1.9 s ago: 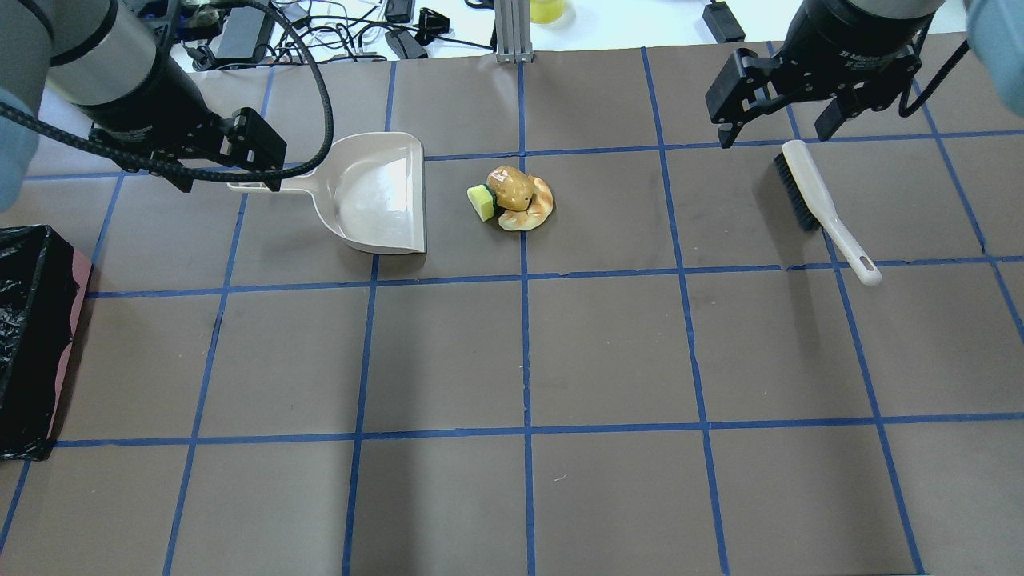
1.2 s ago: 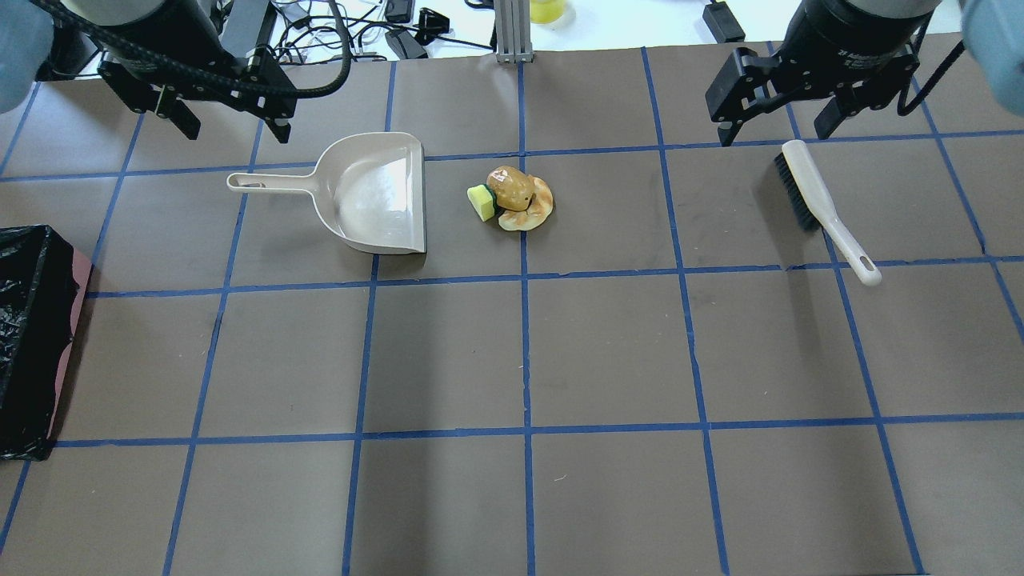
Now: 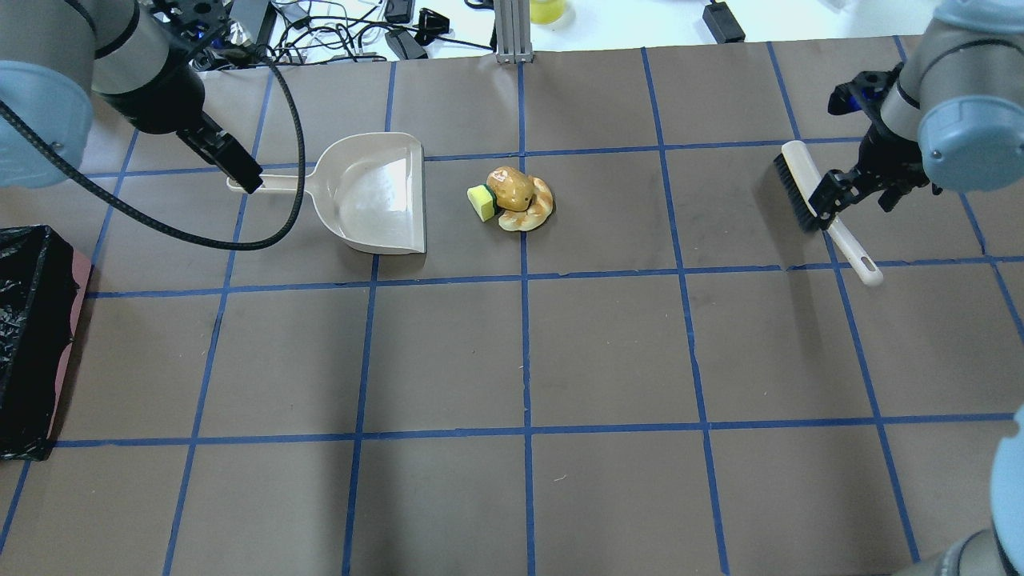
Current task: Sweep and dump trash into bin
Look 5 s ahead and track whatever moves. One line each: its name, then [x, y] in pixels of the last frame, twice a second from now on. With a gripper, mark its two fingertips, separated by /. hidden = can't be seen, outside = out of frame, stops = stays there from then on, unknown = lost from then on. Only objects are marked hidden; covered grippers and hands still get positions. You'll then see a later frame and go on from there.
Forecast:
white hand brush with black bristles: [821, 206] [821, 206] [821, 206] [821, 206] [818, 205] [806, 194] [766, 194] [685, 209] [621, 223] [576, 238] [550, 243]
robot's left gripper: [202, 151]/[248, 193] [215, 170]/[222, 221] [228, 130]/[218, 178] [251, 135]/[236, 180] [262, 147]/[250, 190] [271, 158]/[262, 199] [268, 168]/[261, 202] [266, 181]/[263, 197] stops
robot's right gripper: [827, 232]/[885, 216] [826, 271]/[878, 258] [833, 273]/[869, 264] [833, 269]/[867, 261] [845, 262]/[862, 258] [843, 253]/[859, 250] [776, 250]/[794, 249] [682, 263]/[701, 264] [597, 282]/[615, 287] [555, 305]/[572, 310] [525, 310]/[541, 315]

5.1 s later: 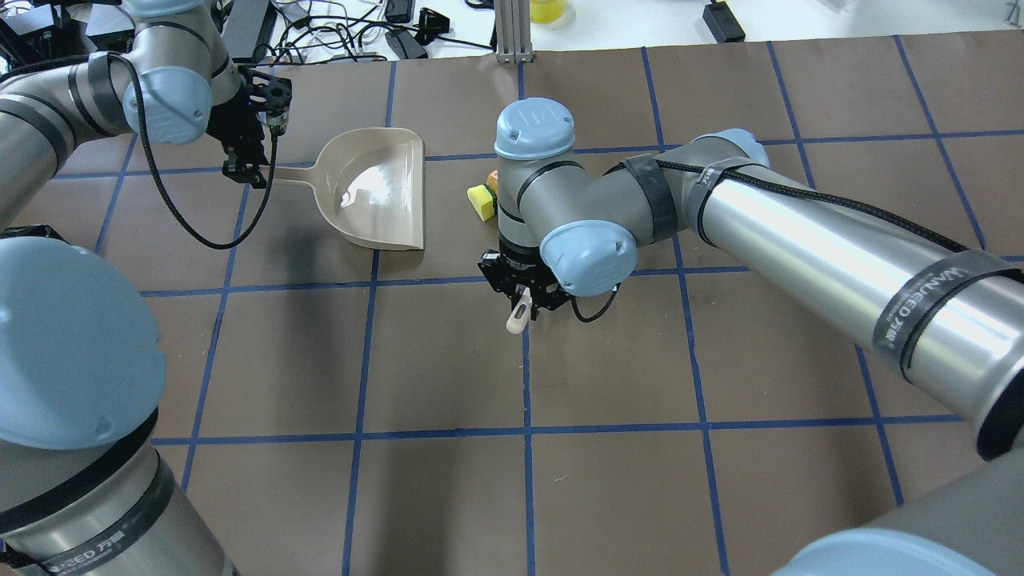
beige dustpan: [357, 186] [358, 184] [358, 184] [358, 184] [358, 184] [359, 183] [360, 178] [357, 172] [326, 163] [239, 166] [139, 191]
white hand brush with black bristles: [547, 243] [518, 229] [484, 224] [441, 221] [395, 219] [382, 220] [407, 220] [476, 206] [652, 180] [761, 196] [813, 206]
yellow-green sponge: [480, 202] [468, 202] [439, 199] [395, 197] [347, 195] hidden hidden [350, 182] [311, 178] [226, 182] [123, 205]
brown potato: [507, 187] hidden hidden hidden hidden hidden hidden [381, 154] [340, 146] [256, 147] [155, 170]
croissant: hidden hidden hidden hidden hidden hidden hidden [397, 180] [359, 170] [276, 174] [178, 199]
robot's left gripper: [265, 172]/[263, 188] [268, 169]/[266, 185] [268, 169]/[266, 184] [269, 169]/[267, 184] [269, 169]/[267, 184] [270, 168]/[268, 184] [272, 164]/[270, 179] [269, 161]/[268, 177] [228, 162]/[226, 178] [139, 163]/[134, 179] [31, 180]/[22, 198]
robot's right gripper: [520, 308]/[535, 314] [490, 291]/[506, 296] [458, 289]/[473, 294] [414, 284]/[430, 290] [363, 279]/[380, 285] [346, 281]/[363, 286] [384, 288]/[402, 292] [487, 264]/[506, 268] [635, 243]/[655, 244] [773, 255]/[792, 254] [829, 264]/[848, 262]

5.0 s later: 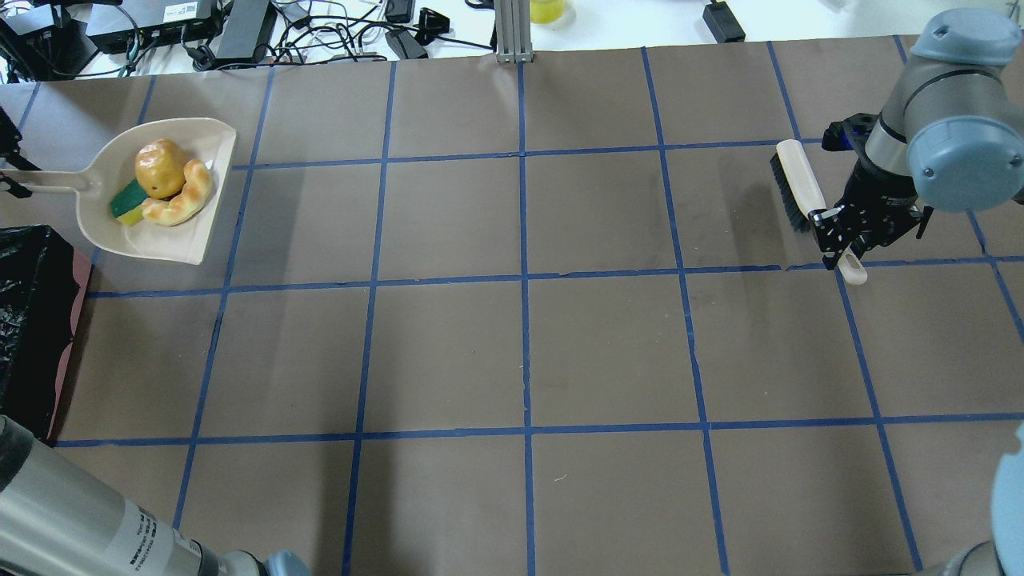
beige dustpan: [144, 189] [35, 239] [3, 269] hidden hidden hidden hidden hidden hidden hidden hidden
yellow-green sponge: [128, 203] [17, 248] hidden hidden hidden hidden hidden hidden hidden hidden hidden
brown potato: [160, 168] [50, 211] [3, 235] hidden hidden hidden hidden hidden hidden hidden hidden
croissant: [182, 197] [68, 247] [13, 277] hidden hidden hidden hidden hidden hidden hidden hidden
robot's left gripper: [36, 179]/[26, 197] outside outside outside outside outside outside outside outside outside outside
robot's right gripper: [829, 264]/[847, 263] [832, 262]/[850, 261] [839, 261]/[857, 260] [843, 264]/[860, 263] [840, 265]/[857, 264] [832, 265]/[869, 263] [833, 252]/[883, 250] [854, 204]/[924, 200] [845, 141]/[930, 137] [732, 116]/[823, 112] [704, 135]/[796, 127]

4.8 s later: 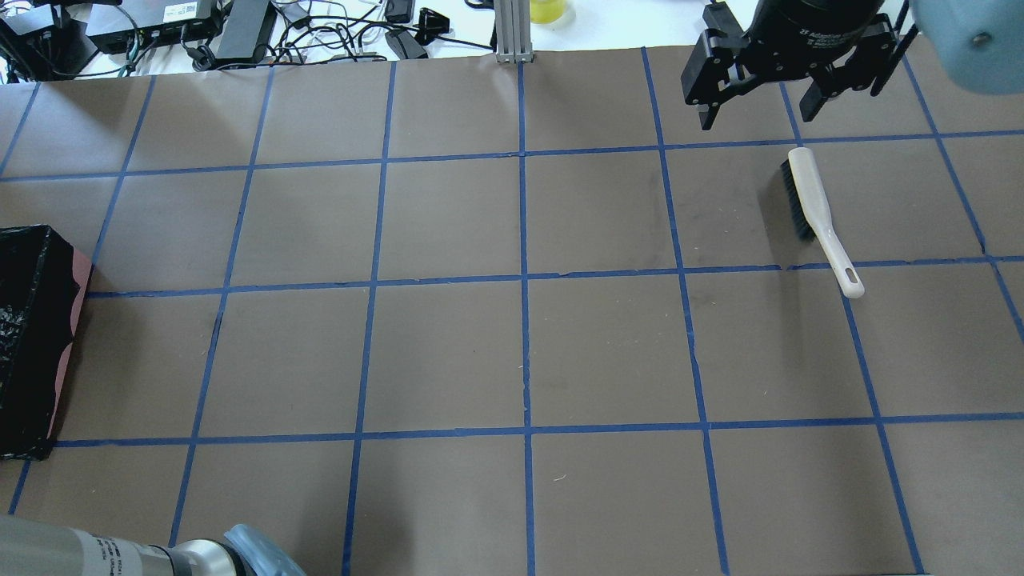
beige dustpan: hidden hidden hidden hidden hidden hidden hidden [5, 266] [12, 255] [100, 203] [239, 159]
robot's left gripper: outside outside outside outside outside outside outside outside outside [5, 126]/outside [149, 123]/[143, 143]
robot's right gripper: [707, 124]/[799, 117] [707, 153]/[795, 141] [725, 141]/[814, 132] stops

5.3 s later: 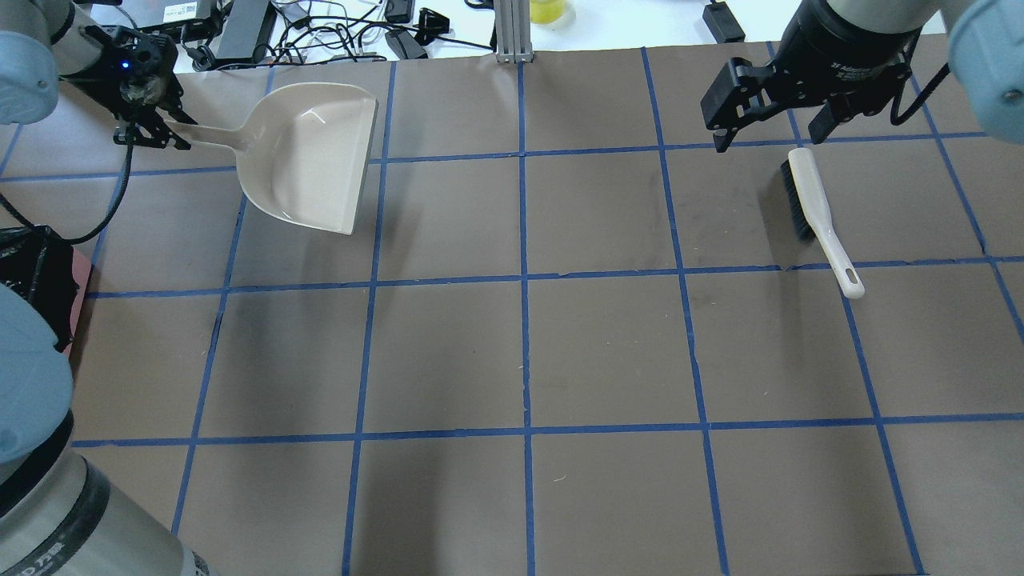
beige dustpan: [291, 154] [320, 170] [341, 183] [349, 188] [357, 193] stops
robot's left gripper: [193, 129]/[187, 147] [233, 147]/[228, 163] [252, 162]/[246, 177] [262, 174]/[257, 189] [267, 176]/[262, 191] [267, 176]/[262, 197] [281, 127]/[282, 167] [291, 110]/[307, 154] [237, 117]/[280, 157] [191, 171]/[272, 187] [189, 193]/[275, 200]

